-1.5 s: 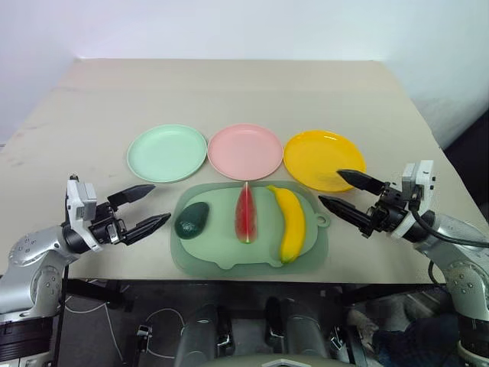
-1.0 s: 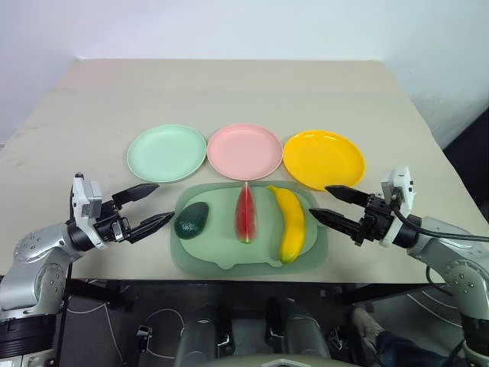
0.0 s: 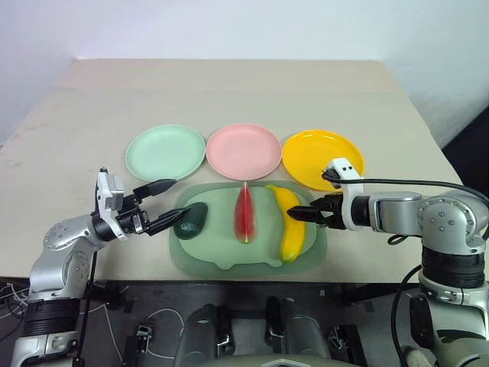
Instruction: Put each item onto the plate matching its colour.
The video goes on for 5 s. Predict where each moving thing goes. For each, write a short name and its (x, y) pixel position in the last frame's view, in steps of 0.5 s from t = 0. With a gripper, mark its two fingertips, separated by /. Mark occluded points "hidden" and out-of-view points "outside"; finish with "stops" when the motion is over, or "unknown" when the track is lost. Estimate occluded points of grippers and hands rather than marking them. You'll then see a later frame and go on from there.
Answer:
yellow banana: (291, 222) (294, 224) (296, 227) (332, 167) (329, 157) (323, 156) stops
red watermelon slice: (245, 215) (245, 215) (245, 215) (243, 215) (238, 216) stops
dark green avocado: (192, 220) (192, 220) (192, 220) (189, 222) (183, 223) stops
right gripper: (309, 203)/(287, 212) (303, 205)/(283, 214) (296, 206)/(280, 216) (333, 154)/(318, 159) (330, 141)/(320, 146) (335, 132)/(310, 141) (305, 151)/(280, 159) (259, 182)/(237, 194) (250, 193)/(225, 205) (245, 196)/(224, 210) (240, 199)/(223, 215)

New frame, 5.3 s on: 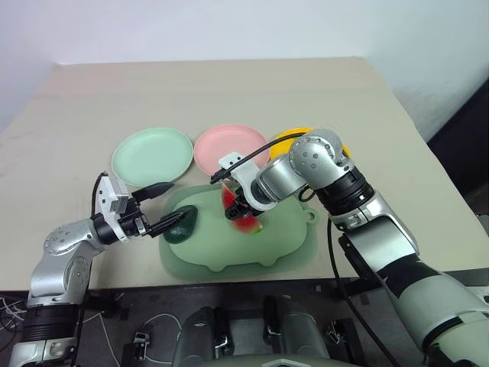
red watermelon slice: (239, 211) (239, 210) (236, 187) (235, 172) (233, 157) (235, 152) (238, 153) stops
left gripper: (174, 184)/(189, 211) (176, 182)/(192, 209) (175, 182)/(191, 210) (171, 183)/(188, 210) (167, 185)/(185, 211) (163, 186)/(182, 212) (159, 191)/(179, 217) (159, 196)/(179, 222) (172, 199)/(191, 224) (188, 201)/(205, 224) (189, 206)/(203, 228)
right gripper: (237, 201)/(226, 214) (236, 199)/(225, 212) (233, 172)/(219, 184) (233, 147)/(214, 158) (233, 122)/(209, 132) (248, 117)/(224, 129) (264, 141)/(242, 163) (272, 159)/(252, 188) (271, 164)/(251, 195) (274, 164)/(254, 193) (278, 163)/(258, 191)

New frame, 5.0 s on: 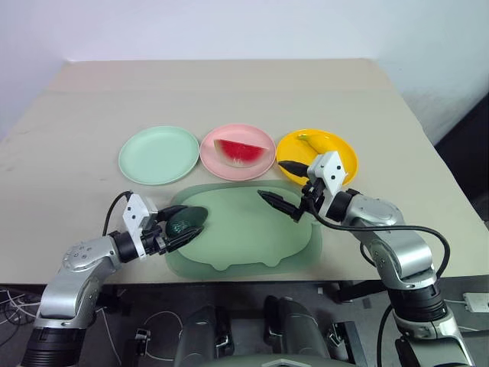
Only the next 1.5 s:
dark green avocado: (186, 222) (153, 166) (160, 159) (164, 156)
left gripper: (189, 206)/(203, 228) (152, 155)/(172, 167) (152, 143)/(177, 153) (151, 141)/(178, 154)

